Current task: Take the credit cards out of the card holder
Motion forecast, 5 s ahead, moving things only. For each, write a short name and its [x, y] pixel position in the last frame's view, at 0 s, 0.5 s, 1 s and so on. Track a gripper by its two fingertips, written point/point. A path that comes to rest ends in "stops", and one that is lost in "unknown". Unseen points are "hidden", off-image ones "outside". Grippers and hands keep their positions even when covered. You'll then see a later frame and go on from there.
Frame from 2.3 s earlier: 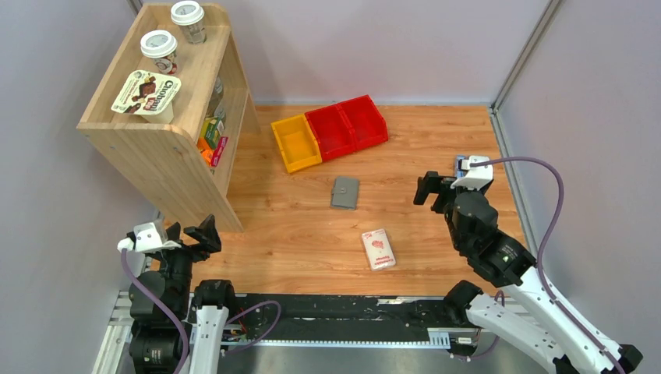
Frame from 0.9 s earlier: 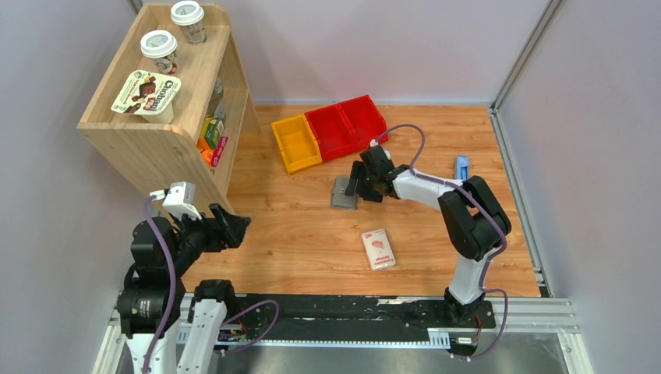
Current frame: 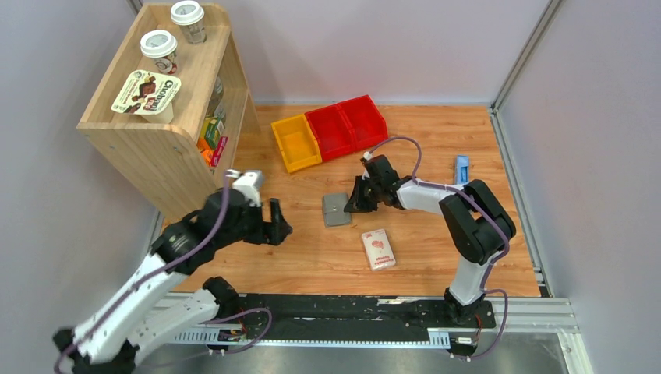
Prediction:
grey card holder: [337, 210] [338, 215] [340, 220] [340, 220] [340, 220] [340, 220] [336, 223] [335, 223] [338, 220] [328, 223] [322, 227]
robot's left gripper: [267, 225]/[291, 228] [297, 213]/[324, 215] [321, 215]/[340, 217] [330, 217]/[341, 218] [334, 215]/[343, 216] [336, 214]/[336, 214] [312, 224]/[312, 224] [321, 211]/[321, 211] [330, 202]/[330, 202] [299, 223]/[299, 223] [290, 242]/[290, 242]
robot's right gripper: [346, 210]/[346, 210] [348, 218]/[354, 219] [349, 214]/[356, 216] [348, 215]/[350, 216] [349, 215]/[350, 216] [349, 215]/[350, 216] [343, 214]/[360, 216] [350, 208]/[377, 206] [351, 207]/[377, 205] [336, 219]/[356, 219] [332, 225]/[346, 225]

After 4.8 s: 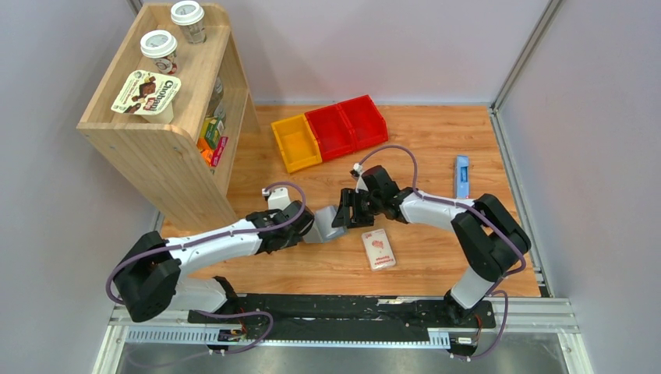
grey card holder: [322, 226] [321, 228] [321, 228] [319, 229] [312, 235] [311, 236] [309, 236] [311, 234] [321, 227] stops
robot's left gripper: [291, 236]/[291, 236] [294, 242]/[294, 242] [296, 244]/[296, 244] [297, 245]/[297, 245] [289, 246]/[295, 245] [288, 232]/[297, 229] [298, 210]/[302, 208] [301, 221]/[302, 220] [298, 232]/[298, 232] stops
robot's right gripper: [333, 225]/[347, 225] [335, 220]/[350, 219] [332, 224]/[343, 224] [323, 231]/[332, 229] [309, 253]/[320, 246] [308, 254]/[321, 246] [308, 253]/[320, 245] [312, 252]/[323, 245] [324, 220]/[338, 215] stops

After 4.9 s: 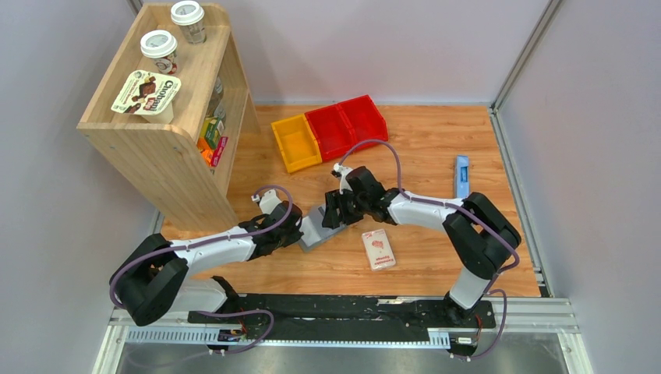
robot's right gripper: [323, 225]/[337, 220] [320, 220]/[338, 214] [319, 222]/[336, 216] [316, 227]/[331, 221] [313, 228]/[329, 221] [313, 230]/[328, 224] [314, 230]/[328, 224] [316, 230]/[329, 225] [318, 228]/[328, 225] [318, 229]/[324, 228] [318, 230]/[322, 229]

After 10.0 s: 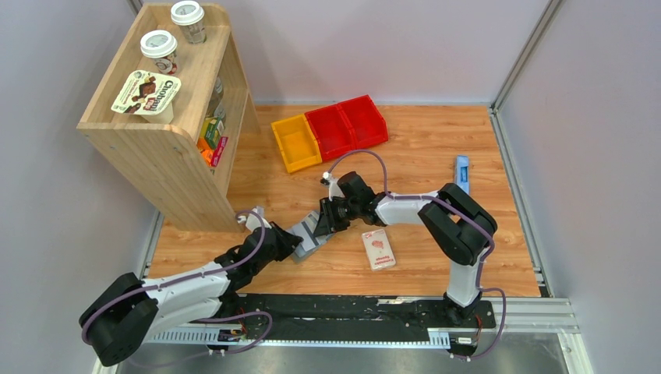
silver credit card: [305, 237] [303, 228] [302, 220] [301, 212] hidden hidden [335, 195] [352, 170] [367, 131] [364, 122] [364, 130]
robot's left gripper: [300, 238]/[301, 238] [302, 235]/[302, 235] [290, 235]/[290, 235] [296, 213]/[296, 213] [306, 208]/[306, 208] [317, 206]/[317, 206] [322, 207]/[322, 207] [295, 199]/[313, 203] [299, 210]/[316, 212] [295, 214]/[312, 214] [292, 221]/[309, 220]
robot's right gripper: [314, 234]/[318, 234] [315, 234]/[318, 233] [316, 233]/[319, 232] [320, 201]/[332, 199] [325, 185]/[341, 189] [312, 192]/[328, 196] [322, 198]/[322, 198] [347, 172]/[347, 172] [374, 122]/[374, 123] [368, 118]/[368, 118] [365, 130]/[370, 132]

